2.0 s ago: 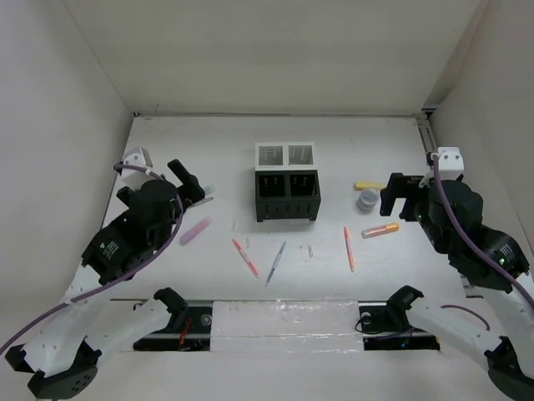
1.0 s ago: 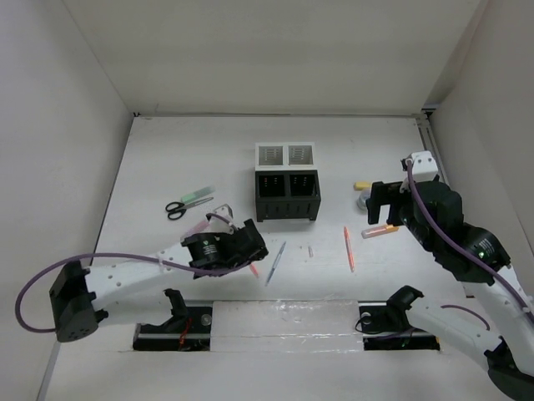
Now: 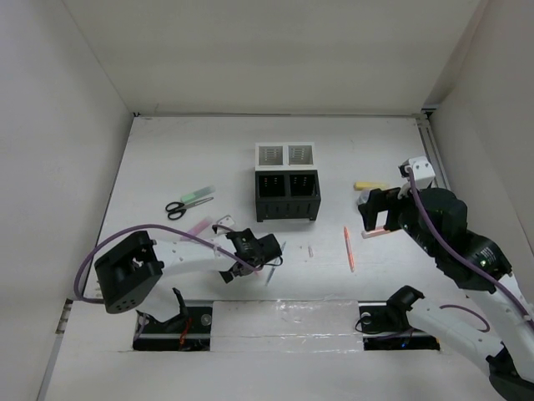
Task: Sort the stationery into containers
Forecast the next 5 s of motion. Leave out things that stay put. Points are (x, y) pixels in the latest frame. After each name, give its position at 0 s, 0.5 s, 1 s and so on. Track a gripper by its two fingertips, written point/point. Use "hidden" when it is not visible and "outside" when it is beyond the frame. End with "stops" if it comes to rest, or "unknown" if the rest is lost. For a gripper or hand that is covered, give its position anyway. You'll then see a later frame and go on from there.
red pen: (248, 257) hidden (245, 256) (242, 261) hidden (222, 215) (221, 215) (221, 214) (222, 214) (236, 216) (274, 219)
clear pinkish pen cap: (310, 251) (310, 251) (310, 251) (310, 251) (310, 251) hidden hidden hidden hidden hidden (313, 179)
robot's left gripper: (231, 270)/(252, 257) (233, 267)/(248, 258) (237, 263)/(240, 261) (234, 267)/(236, 266) (234, 235)/(236, 234) (221, 215)/(224, 215) (221, 218)/(223, 218) (221, 217)/(223, 217) (220, 217)/(223, 217) (235, 217)/(237, 217) (274, 220)/(276, 221)
robot's right gripper: (360, 204)/(392, 197) (362, 205)/(395, 197) (365, 205)/(398, 197) (360, 208)/(391, 199) (336, 227)/(360, 219) (311, 247)/(329, 243) (307, 248)/(321, 245) (306, 250)/(315, 248) (308, 251)/(308, 251) (309, 224)/(309, 224) (312, 177)/(312, 177)

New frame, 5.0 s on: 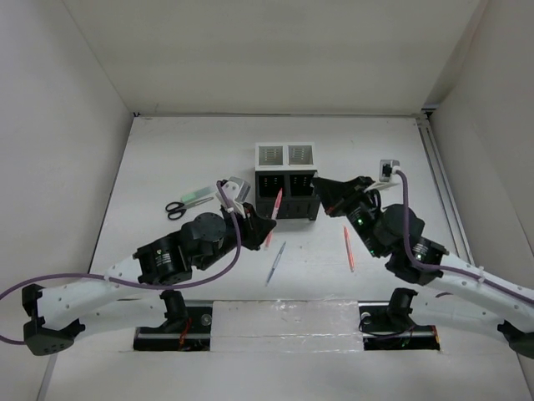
red pen: (274, 219) (281, 218) (285, 219) (284, 217) (282, 216) (281, 215) (278, 213) (275, 210) (273, 210) (270, 210) (267, 208)
clear pinkish pen cap: (314, 180) (303, 176) (295, 175) (294, 175) (292, 177) (290, 178) (285, 180) (282, 182) (280, 183) stops
robot's left gripper: (272, 220)/(274, 221) (282, 217)/(284, 218) (284, 220)/(286, 220) (283, 218)/(285, 219) (281, 217)/(283, 218) (280, 216)/(282, 216) (277, 213)/(279, 213) (273, 210)/(275, 211) (270, 209)/(272, 210) (268, 208)/(270, 209) (266, 206)/(268, 208)
robot's right gripper: (314, 178)/(314, 178) (301, 171)/(301, 171) (294, 173)/(294, 173) (295, 173)/(295, 173) (291, 174)/(291, 174) (290, 175)/(290, 175) (285, 179)/(285, 179) (281, 183)/(281, 183) (279, 185)/(279, 185) (278, 186)/(278, 186) (274, 185)/(274, 185)

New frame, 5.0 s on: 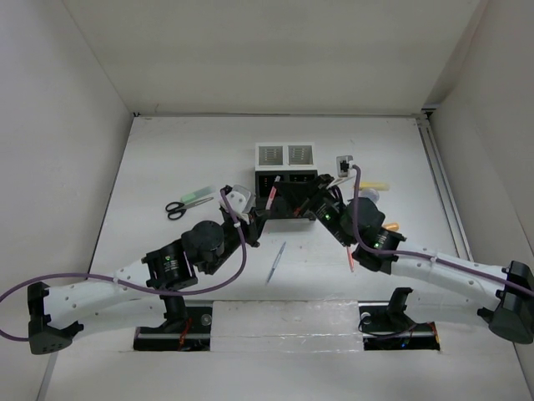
red pen: (267, 208) (268, 199) (264, 185) (269, 158) (276, 134) (287, 135) (300, 131) (301, 137) (303, 143) (305, 152) (305, 154)
clear pinkish pen cap: (276, 183) (275, 172) (264, 158) (269, 132) (276, 109) (290, 112) (304, 109) (306, 117) (309, 124) (309, 143) (310, 146)
robot's left gripper: (266, 206)/(268, 208) (267, 198)/(269, 199) (261, 187)/(264, 187) (266, 161)/(268, 161) (274, 131)/(276, 131) (283, 137)/(285, 137) (300, 133)/(302, 133) (304, 140)/(306, 140) (302, 142)/(303, 143) (291, 147)/(307, 152) (284, 107)/(316, 110)
robot's right gripper: (274, 185)/(274, 185) (269, 199)/(276, 196) (289, 204)/(303, 198) (309, 210)/(325, 205) (319, 217)/(335, 212) (324, 221)/(341, 216) (330, 223)/(347, 218) (333, 225)/(351, 221) (332, 225)/(350, 222) (332, 225)/(350, 222) (326, 226)/(351, 225)

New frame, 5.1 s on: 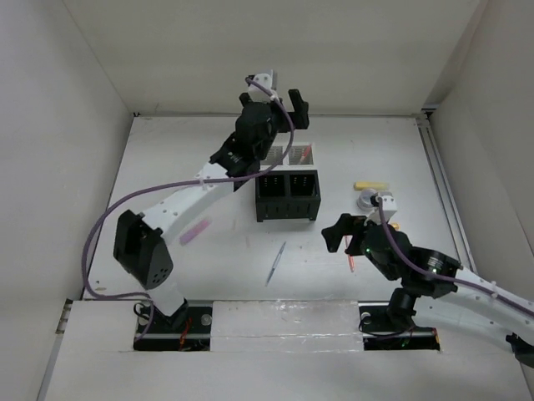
blue pen: (275, 263) (275, 263) (275, 263) (275, 263) (275, 263) hidden hidden hidden (175, 208) stops
robot's left gripper: (274, 104)/(307, 103) (216, 171)/(244, 162) (248, 234)/(279, 236) (260, 254)/(288, 262) (275, 260)/(281, 262) (276, 263)/(278, 264) (213, 209)/(215, 209) (182, 211)/(184, 209) (176, 208)/(178, 207) stops
robot's right gripper: (323, 230)/(350, 229) (323, 237)/(351, 237) (344, 223)/(372, 223) (347, 225)/(376, 222) (348, 226)/(376, 222) (348, 225)/(375, 222) (284, 240)/(307, 229) (234, 240)/(252, 229) (238, 234)/(254, 227) (241, 237)/(254, 232) (244, 241)/(254, 237)

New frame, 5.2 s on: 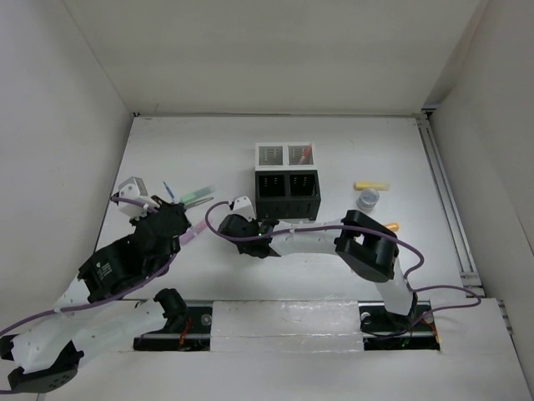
blue pen: (178, 206) (181, 207) (220, 213) (272, 224) (283, 226) (285, 224) (286, 222) (288, 218) stops
robot's left gripper: (179, 206)/(180, 205) (178, 206)/(180, 205) (222, 206)/(224, 206) (278, 223)/(279, 224) (283, 221)/(285, 222) (285, 220)/(286, 221) (286, 217)/(287, 218) (288, 215)/(290, 216) stops
robot's right gripper: (244, 241)/(252, 238) (247, 240)/(247, 240) (269, 203)/(269, 203) (299, 172)/(299, 172) (303, 172)/(303, 172) (301, 178)/(301, 178) (300, 178)/(300, 178) (299, 181)/(299, 181) (304, 176)/(304, 176) stops

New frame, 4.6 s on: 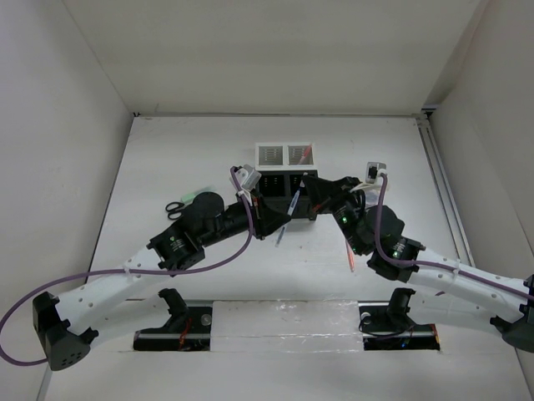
blue pen: (288, 218) (290, 218) (290, 218) (288, 217) (288, 216) (288, 215) (285, 211) (283, 209) (281, 210) (279, 211) (278, 212)
clear pen cap: (304, 180) (303, 180) (303, 180) (303, 180) (302, 180) (299, 180) (295, 181) (291, 180) (289, 181) (286, 183) (285, 184)
robot's left gripper: (289, 215)/(290, 216) (290, 215)/(292, 216) (291, 215)/(292, 216) (290, 214)/(291, 215) (289, 213)/(290, 214) (289, 212)/(290, 213) (286, 206)/(287, 207) (284, 202)/(285, 203) (282, 203)/(283, 203) (280, 206)/(282, 207) (277, 206)/(279, 207)
robot's right gripper: (305, 175)/(305, 175) (303, 175)/(303, 175) (303, 176)/(303, 176) (303, 176)/(303, 176) (303, 176)/(303, 176) (300, 177)/(300, 177) (296, 177)/(296, 177) (292, 176)/(292, 176) (288, 179)/(288, 179) (286, 184)/(286, 184) (283, 185)/(283, 185)

